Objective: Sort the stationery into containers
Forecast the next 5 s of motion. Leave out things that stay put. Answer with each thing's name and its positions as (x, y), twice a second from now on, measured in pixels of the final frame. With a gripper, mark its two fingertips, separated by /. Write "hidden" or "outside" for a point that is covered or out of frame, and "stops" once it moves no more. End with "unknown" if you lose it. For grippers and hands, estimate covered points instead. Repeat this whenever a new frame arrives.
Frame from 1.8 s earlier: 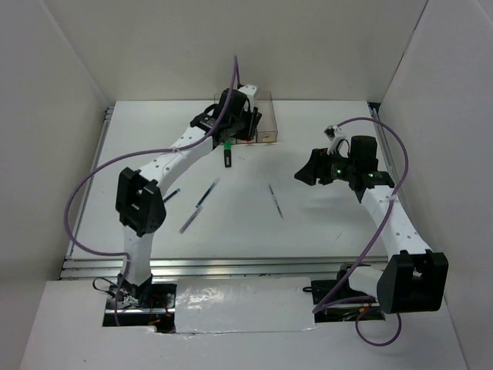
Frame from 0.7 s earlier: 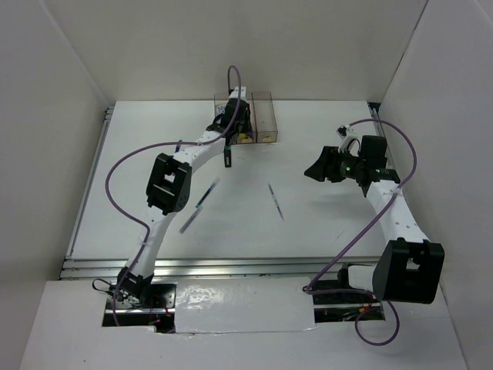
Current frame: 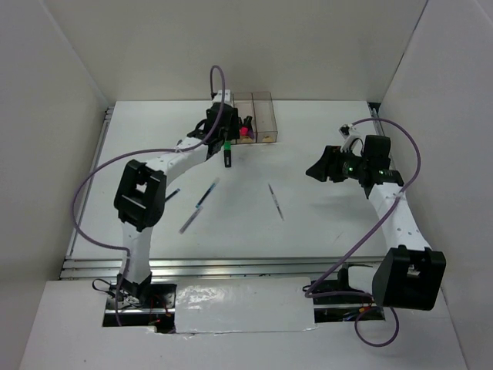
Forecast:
green-capped black highlighter: (227, 153) (227, 153) hidden hidden (252, 155) (252, 179) (252, 208) (254, 215) (257, 213) (258, 157) (250, 117)
robot's left gripper: (222, 129)/(237, 128) (221, 145)/(234, 144) (221, 159)/(232, 159) (223, 160)/(230, 159) (234, 160)/(241, 160) (245, 186)/(249, 188) (248, 211)/(251, 214) (249, 214)/(252, 217) (249, 208)/(255, 213) (190, 125)/(212, 129) (174, 154)/(198, 155)
robot's right gripper: (306, 171)/(318, 171) (306, 172)/(318, 170) (306, 173)/(318, 171) (307, 174)/(319, 172) (298, 168)/(310, 158) (269, 212)/(272, 185) (265, 228)/(261, 206) (260, 225)/(257, 210) (259, 215)/(258, 210) (264, 174)/(266, 170) (247, 113)/(251, 113)

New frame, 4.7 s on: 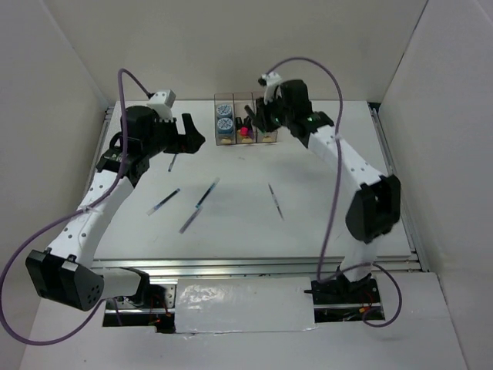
green-capped black highlighter: (254, 118) (247, 117) (242, 124) (240, 129) stops
clear pen with blue grip: (175, 156) hidden hidden (175, 156) (175, 156) (182, 162) (209, 187) (218, 205) (216, 210) (215, 211) (226, 200)
robot's left gripper: (181, 136)/(204, 138) (167, 159)/(192, 159) (154, 163)/(178, 161) (158, 159)/(179, 157) (169, 155)/(181, 155) (177, 165)/(177, 165) (213, 187)/(213, 187) (216, 209)/(216, 209) (214, 213)/(214, 213) (214, 213)/(214, 213) (204, 210)/(212, 214)
robot's right gripper: (253, 123)/(257, 122) (245, 119)/(248, 119) (244, 119)/(248, 119) (241, 118)/(253, 120) (255, 125)/(265, 121) (262, 155)/(271, 140) (259, 194)/(260, 174) (242, 218)/(237, 206) (239, 217)/(233, 205) (232, 207)/(229, 201) (234, 198)/(234, 197)

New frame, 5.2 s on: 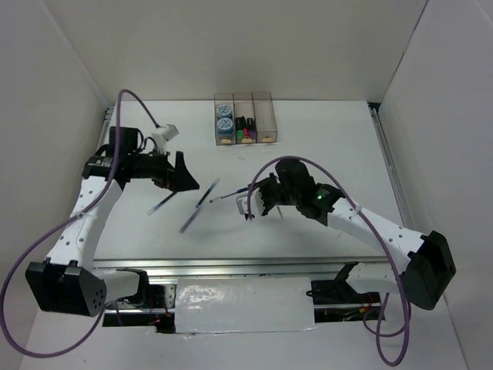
clear pen with blue grip: (233, 193) (259, 106) (264, 108) (267, 110) hidden hidden hidden hidden hidden hidden hidden
dark blue pen with clear cap: (164, 201) (164, 201) (164, 201) (164, 201) (164, 201) (164, 201) (164, 195) (169, 180) (192, 156) (194, 144) (189, 138)
robot's left gripper: (185, 180)/(199, 186) (155, 161)/(178, 164) (148, 174)/(172, 174) (141, 183)/(163, 185) (145, 203)/(161, 210) (161, 199)/(168, 203) (166, 191)/(169, 193) (171, 169)/(172, 169) (195, 138)/(195, 138) (191, 127)/(191, 126) (184, 125)/(184, 125)
robot's right gripper: (249, 188)/(248, 187) (268, 119)/(269, 119) (270, 122)/(270, 122) (263, 121)/(269, 122) (260, 123)/(266, 123) (275, 126)/(283, 123) (282, 135)/(289, 133) (274, 136)/(281, 133) (220, 156)/(227, 149) (206, 157)/(213, 153) (198, 155)/(204, 154)

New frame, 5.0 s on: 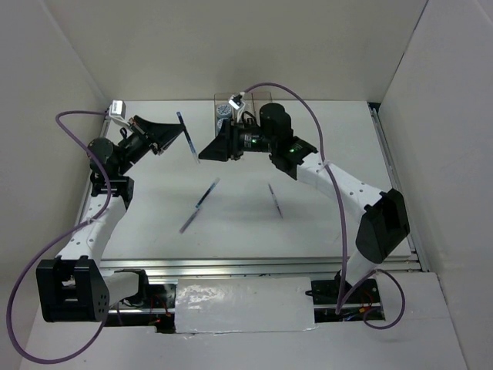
dark blue pen with clear cap: (189, 138) (188, 140) (188, 141) (188, 140) (186, 140) (187, 141) (201, 131) (249, 102) (265, 107) (263, 108) hidden
robot's left gripper: (184, 125)/(184, 125) (183, 127)/(182, 126) (183, 129)/(183, 128) (183, 128)/(182, 127) (182, 129)/(182, 128) (182, 129)/(182, 128) (179, 140)/(178, 126) (167, 132)/(181, 124) (159, 145)/(184, 141) (159, 156)/(184, 154) (159, 163)/(183, 165)
robot's right gripper: (198, 155)/(204, 154) (195, 154)/(200, 155) (194, 157)/(197, 157) (193, 158)/(197, 157) (191, 158)/(194, 158) (190, 161)/(191, 160) (203, 152)/(205, 152) (250, 116)/(252, 116) (266, 123)/(268, 123) (264, 122)/(266, 122) (261, 124)/(271, 123)

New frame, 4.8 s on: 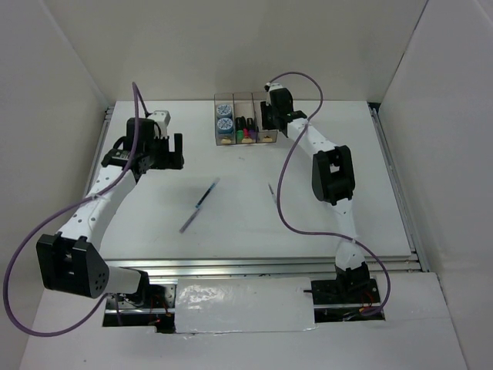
light blue pen with clear cap: (207, 193) (207, 193) (207, 193) (207, 188) (214, 159) (231, 194) (232, 224) (232, 228) (233, 231) (239, 225) (252, 137)
robot's left gripper: (158, 159)/(183, 160) (175, 172)/(192, 176) (199, 185)/(211, 190) (198, 196)/(206, 200) (212, 160)/(212, 160) (225, 200)/(225, 200) (223, 230)/(223, 230) (224, 233)/(224, 233) (226, 235)/(226, 235) (221, 211)/(227, 219) (173, 144)/(196, 155)
robot's right gripper: (263, 124)/(269, 123) (264, 117)/(273, 116) (291, 122)/(299, 121) (292, 130)/(300, 128) (279, 139)/(286, 130) (269, 185)/(269, 170) (260, 227)/(255, 213) (253, 229)/(248, 215) (248, 227)/(244, 218) (253, 220)/(252, 218) (263, 155)/(264, 153)

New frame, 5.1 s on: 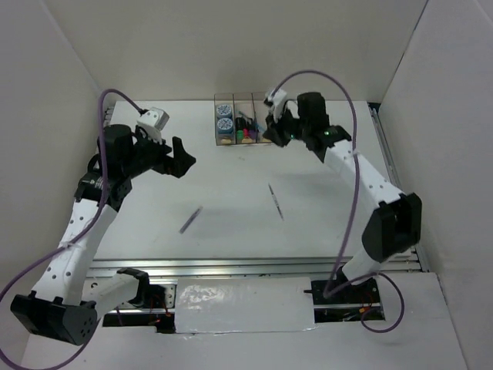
light blue pen with clear cap: (254, 124) (267, 111) (267, 119) stops
purple pen: (191, 220) (191, 220) (191, 220) (191, 220) (191, 220) (196, 219) (209, 223) (216, 233) (219, 237) stops
robot's left gripper: (173, 149)/(195, 158) (167, 171)/(192, 172) (165, 182)/(189, 185) (173, 201)/(187, 208) (182, 214)/(192, 220) (189, 219)/(191, 220) (216, 220)/(216, 220) (216, 235)/(216, 235) (218, 240)/(218, 241) (218, 240)/(218, 241) (208, 217)/(215, 222)
robot's right gripper: (263, 136)/(265, 134) (267, 119)/(269, 119) (266, 119)/(270, 119) (266, 119)/(277, 120) (306, 111)/(318, 110) (280, 148)/(289, 138) (246, 214)/(243, 200) (237, 233)/(230, 222) (234, 234)/(227, 225) (229, 232)/(226, 228) (236, 232)/(234, 229)

